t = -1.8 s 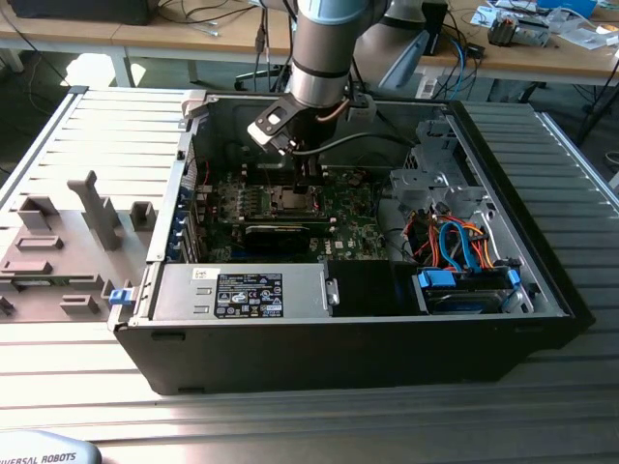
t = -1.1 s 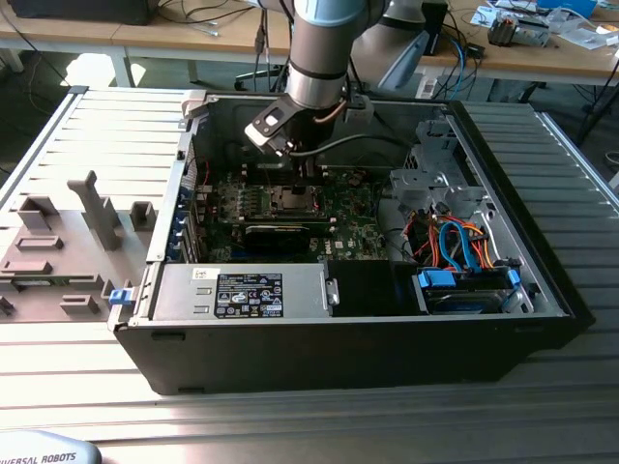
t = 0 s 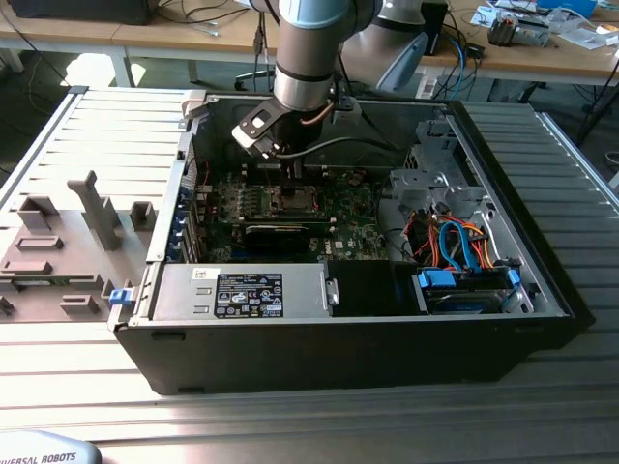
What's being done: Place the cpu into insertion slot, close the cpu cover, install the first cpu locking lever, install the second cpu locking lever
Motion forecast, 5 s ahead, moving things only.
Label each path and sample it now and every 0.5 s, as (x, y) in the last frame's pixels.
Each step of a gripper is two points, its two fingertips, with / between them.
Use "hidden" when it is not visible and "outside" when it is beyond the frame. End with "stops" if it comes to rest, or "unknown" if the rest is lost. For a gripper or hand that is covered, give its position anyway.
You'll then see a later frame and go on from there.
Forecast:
gripper: (288, 195)/(287, 195) (286, 197)/(285, 197) (283, 198)/(283, 198) (283, 198)/(283, 198) (290, 198)/(290, 197) (296, 196)/(296, 196) (301, 196)/(300, 196) (303, 196)/(303, 196) (305, 196)/(305, 196) (308, 196)/(308, 196) (311, 196)/(311, 196)

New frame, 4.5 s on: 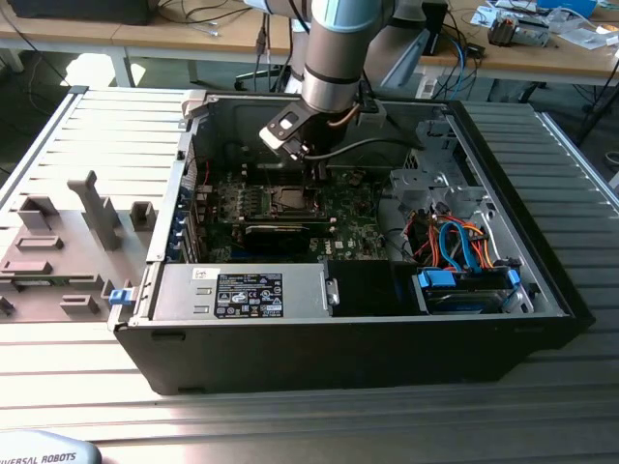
gripper: (308, 196)/(308, 196) (311, 196)/(311, 196) (312, 195)/(312, 194) (313, 194)/(313, 193) (313, 193)/(313, 193) (314, 192)/(314, 192) (316, 190)/(316, 190) (317, 182)/(317, 182) stops

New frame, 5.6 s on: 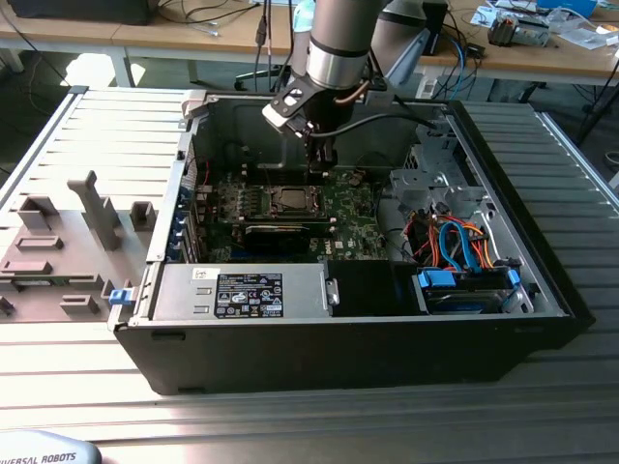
gripper: (315, 181)/(315, 181) (299, 181)/(299, 181) (296, 181)/(296, 181) (302, 181)/(302, 181) stops

